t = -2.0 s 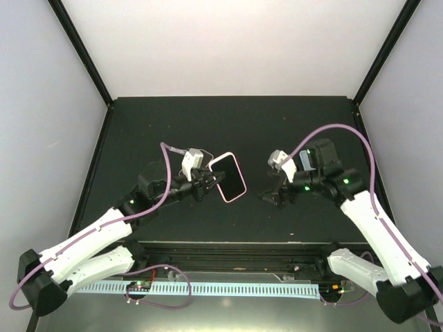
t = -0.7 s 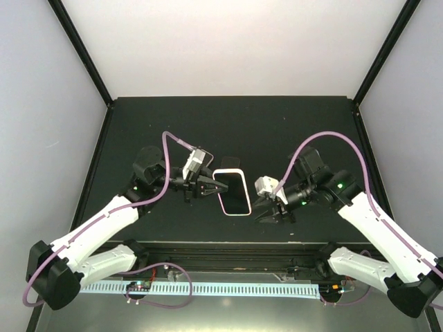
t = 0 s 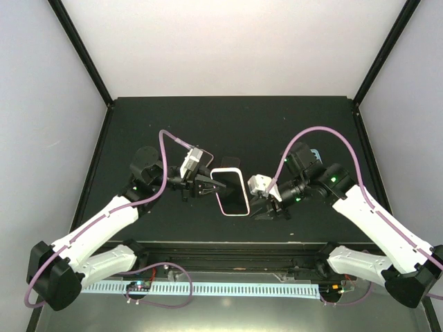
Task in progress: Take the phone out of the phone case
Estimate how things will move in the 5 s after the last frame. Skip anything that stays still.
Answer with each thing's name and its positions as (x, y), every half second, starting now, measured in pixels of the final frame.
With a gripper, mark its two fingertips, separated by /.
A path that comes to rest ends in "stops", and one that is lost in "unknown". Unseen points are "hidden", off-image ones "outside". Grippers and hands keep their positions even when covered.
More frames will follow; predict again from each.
blue phone: (230, 192) (230, 193) (229, 194) (229, 192) (230, 191) (230, 191) (230, 189) (231, 185) (233, 170) (256, 169) (268, 184)
salmon pink phone case: (230, 192) (230, 193) (229, 194) (229, 192) (230, 191) (230, 191) (230, 188) (230, 184) (233, 169) (256, 169) (269, 184)
left gripper: (226, 187)/(224, 189) (226, 187)/(224, 189) (225, 188)/(223, 190) (225, 187)/(223, 189) (226, 186)/(223, 188) (226, 186)/(224, 188) (226, 183)/(224, 186) (227, 179)/(225, 182) (231, 163)/(229, 167) (235, 159)/(231, 169) (259, 187)/(254, 199)
right gripper: (249, 204)/(251, 216) (248, 205)/(249, 215) (248, 205)/(248, 216) (248, 205)/(247, 214) (248, 204)/(248, 212) (247, 204)/(247, 210) (248, 199)/(248, 203) (248, 193)/(248, 197) (249, 177)/(249, 183) (266, 177)/(266, 182) (276, 189)/(276, 194)

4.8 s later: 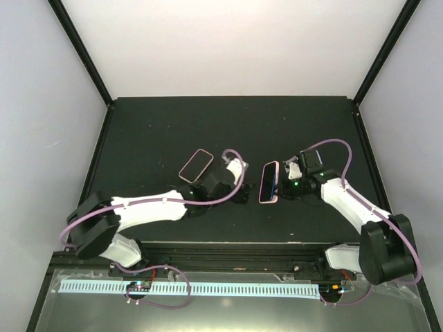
blue phone: (269, 183) (267, 187) (264, 187) (263, 186) (262, 183) (262, 179) (261, 175) (259, 165) (243, 159) (238, 160) (242, 164)
salmon pink phone case: (269, 183) (269, 187) (265, 187) (264, 186) (264, 183) (264, 177) (264, 173) (265, 168) (269, 151) (282, 156) (290, 168)
left gripper: (255, 185)/(249, 197) (265, 193)/(263, 202) (258, 188)/(268, 198) (250, 185)/(265, 195) (249, 184)/(262, 190) (252, 178)/(261, 183) (255, 176)/(261, 179) (254, 168)/(259, 170) (239, 161)/(244, 163) (234, 162)/(238, 165) (237, 167)/(241, 169)
right gripper: (276, 188)/(276, 193) (276, 191)/(276, 196) (275, 190)/(274, 194) (274, 188)/(273, 193) (273, 186)/(273, 191) (273, 178)/(273, 183) (274, 174)/(274, 179) (273, 174)/(273, 179) (276, 159)/(276, 163) (288, 163)/(289, 166) (297, 171)/(299, 175)

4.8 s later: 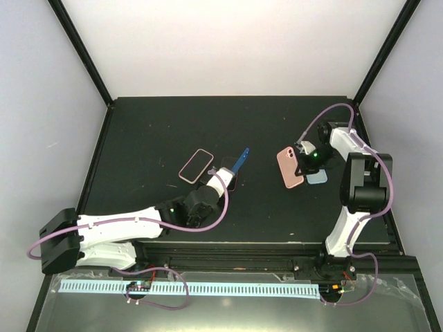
blue phone: (239, 163) (247, 166) (254, 170) (258, 173) (249, 172) (237, 172) stops
magenta-edged phone: (228, 174) (228, 174) (228, 174) (228, 174) (227, 173) (217, 172) stops
left gripper: (235, 165)/(239, 167) (243, 171)/(247, 173) (250, 177)/(255, 179) (255, 181)/(260, 183) (247, 181)/(252, 183) (239, 180)/(244, 181) (222, 173)/(229, 172) (199, 170)/(207, 172) (189, 169)/(201, 171) (186, 169)/(201, 173) (187, 169)/(203, 176)
right gripper: (296, 172)/(297, 175) (301, 169)/(304, 176) (307, 165)/(310, 176) (312, 161)/(316, 177) (314, 159)/(318, 176) (315, 160)/(319, 176) (312, 162)/(317, 177) (309, 164)/(316, 179) (308, 165)/(315, 180) stops

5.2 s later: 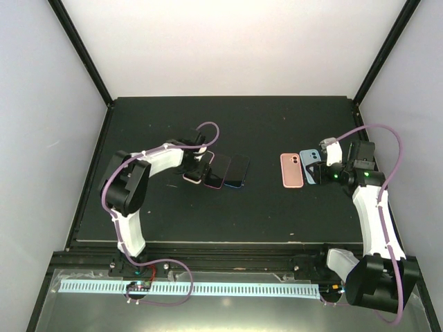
purple-edged phone: (199, 167) (222, 181) (245, 196) (247, 188) (247, 177) (247, 158) (248, 153) (249, 157) (240, 166) (232, 191) (231, 200)
pale pink phone case: (199, 167) (222, 181) (245, 196) (247, 188) (247, 177) (247, 158) (248, 153) (249, 157) (240, 166) (232, 191) (231, 200)
left gripper: (189, 169)/(205, 176) (218, 181)/(227, 187) (247, 193)/(249, 198) (232, 190)/(239, 200) (216, 183)/(229, 201) (214, 168)/(228, 179) (234, 156)/(239, 162) (247, 154)/(245, 159) (239, 163)/(237, 168) (234, 190)/(231, 193) (233, 199)/(230, 202)
right gripper: (306, 167)/(314, 181) (289, 166)/(292, 178) (273, 166)/(270, 176) (265, 172)/(264, 179) (261, 171)/(263, 175) (262, 159)/(264, 162) (264, 156)/(266, 160) (266, 161)/(268, 164) (270, 160)/(267, 175) (258, 187)/(259, 206) (249, 202)/(248, 213)

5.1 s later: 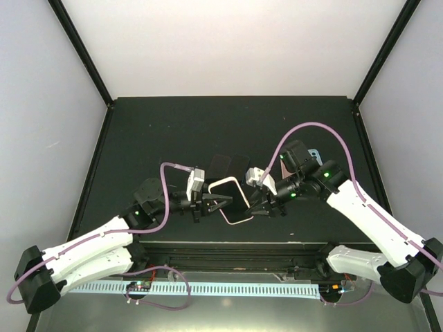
purple-edged phone: (230, 201) (230, 200) (231, 199) (231, 190) (231, 181) (230, 185) (228, 190) (228, 192) (228, 194) stops
pale pink phone case: (230, 201) (230, 200) (231, 199) (231, 190) (231, 181) (230, 185) (228, 190) (228, 192) (228, 194) stops
left gripper: (233, 199)/(230, 202) (229, 199)/(226, 202) (224, 196)/(222, 199) (228, 187)/(226, 190) (228, 176)/(226, 179) (228, 179)/(226, 182) (227, 182)/(225, 185) (226, 185)/(224, 188) (226, 187)/(224, 189) (226, 189)/(224, 191) (228, 191)/(226, 194)
right gripper: (248, 205)/(245, 212) (246, 208)/(244, 212) (246, 208)/(244, 211) (249, 199)/(247, 214) (252, 189)/(249, 218) (249, 195)/(247, 216) (245, 200)/(244, 214) (244, 205)/(243, 216) (244, 209)/(242, 217) (243, 213)/(241, 218) (244, 214)/(243, 219)

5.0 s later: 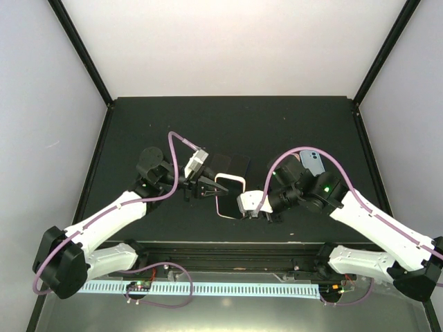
purple-edged phone: (230, 196) (233, 194) (235, 184) (236, 171) (236, 173) (235, 175) (245, 179) (259, 185) (266, 190) stops
pale pink phone case: (230, 196) (233, 194) (235, 183) (236, 170) (236, 172) (235, 174) (246, 179) (260, 185) (267, 190) stops
left gripper: (228, 192)/(226, 194) (232, 188)/(230, 190) (233, 178)/(231, 181) (233, 166)/(231, 169) (235, 166)/(233, 169) (237, 165)/(235, 169) (243, 172)/(242, 179) (249, 187)/(249, 197) (258, 194)/(258, 206) (261, 192)/(265, 203) (256, 192)/(267, 198)
right gripper: (244, 214)/(243, 219) (246, 212)/(245, 217) (249, 196)/(248, 201) (253, 178)/(253, 182) (250, 179)/(250, 183) (248, 182)/(248, 187) (256, 187)/(256, 191) (267, 192)/(267, 197) (273, 195)/(272, 199) stops

